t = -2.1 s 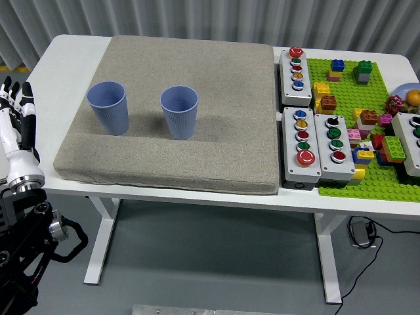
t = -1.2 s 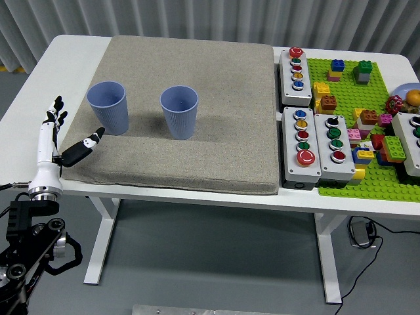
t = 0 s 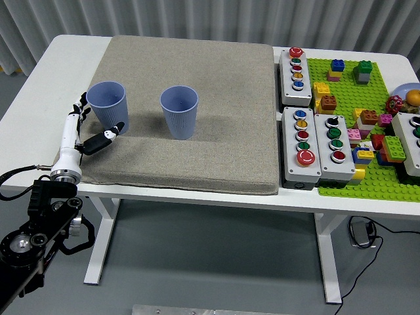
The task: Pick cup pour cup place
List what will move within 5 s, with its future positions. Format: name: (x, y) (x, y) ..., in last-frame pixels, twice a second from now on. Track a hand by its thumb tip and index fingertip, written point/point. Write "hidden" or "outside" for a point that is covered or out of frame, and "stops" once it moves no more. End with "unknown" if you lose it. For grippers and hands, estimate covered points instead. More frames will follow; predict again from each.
blue ribbed cup: (110, 108) (110, 108) (110, 108) (110, 108) (110, 108) (110, 108) (109, 104) (110, 95) (123, 79) (134, 69) (141, 66)
white robot hand: (122, 123)/(86, 93) (125, 116)/(89, 87) (129, 114)/(93, 84) (129, 112)/(93, 85) (127, 111)/(94, 86) (127, 111)/(97, 90) (126, 108)/(96, 86) (127, 102)/(97, 76) (139, 94)/(113, 60) (149, 89)/(131, 47) (153, 88)/(141, 43)

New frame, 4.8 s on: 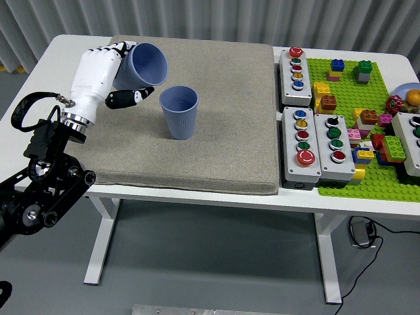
blue ribbed cup: (140, 67) (144, 64) (150, 64) (150, 67) (154, 68) (156, 70) (156, 68) (155, 66) (152, 66) (153, 68) (154, 70)
white robot hand: (152, 89)/(138, 45) (153, 86)/(146, 40) (157, 86)/(156, 41) (155, 89)/(155, 44) (157, 88)/(159, 45) (157, 90)/(161, 47) (156, 88)/(162, 45) (154, 86)/(162, 43) (152, 85)/(159, 43) (151, 87)/(160, 45) (152, 89)/(162, 48)

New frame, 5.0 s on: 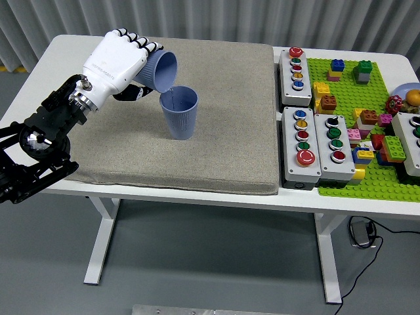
blue ribbed cup: (154, 70) (155, 67) (160, 70) (160, 72) (160, 74) (159, 57) (138, 50) (124, 61) (133, 83) (133, 99) (127, 108)
white robot hand: (152, 89)/(162, 48) (152, 86)/(163, 45) (156, 89)/(168, 48) (156, 91)/(168, 51) (156, 93)/(168, 53) (156, 77)/(167, 32) (148, 69)/(133, 27) (143, 74)/(110, 40) (151, 94)/(116, 65) (150, 108)/(116, 83) (145, 115)/(112, 92)

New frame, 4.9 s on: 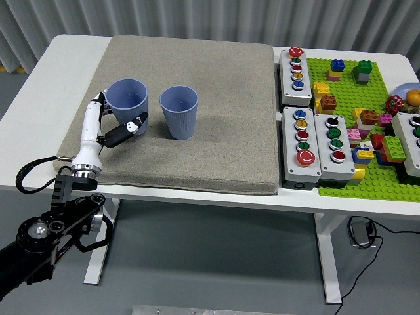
blue ribbed cup: (129, 106) (121, 113) (120, 115) (119, 116) stops
white robot hand: (146, 114)/(113, 91) (138, 121)/(107, 97) (138, 123)/(106, 99) (137, 123)/(105, 100) (136, 122)/(104, 99) (137, 122)/(104, 98) (137, 123)/(102, 92) (134, 124)/(98, 90) (121, 119)/(81, 84) (107, 100)/(62, 64) (90, 77)/(44, 45)

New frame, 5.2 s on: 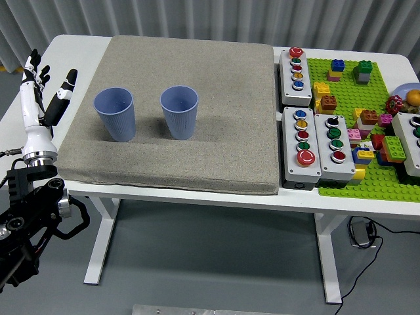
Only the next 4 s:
white robot hand: (74, 71)/(35, 51) (41, 62)/(33, 56) (45, 59)/(34, 51) (44, 55)/(32, 46) (51, 57)/(39, 46) (55, 62)/(43, 51) (57, 72)/(43, 59) (60, 74)/(45, 60) (62, 73)/(47, 57)

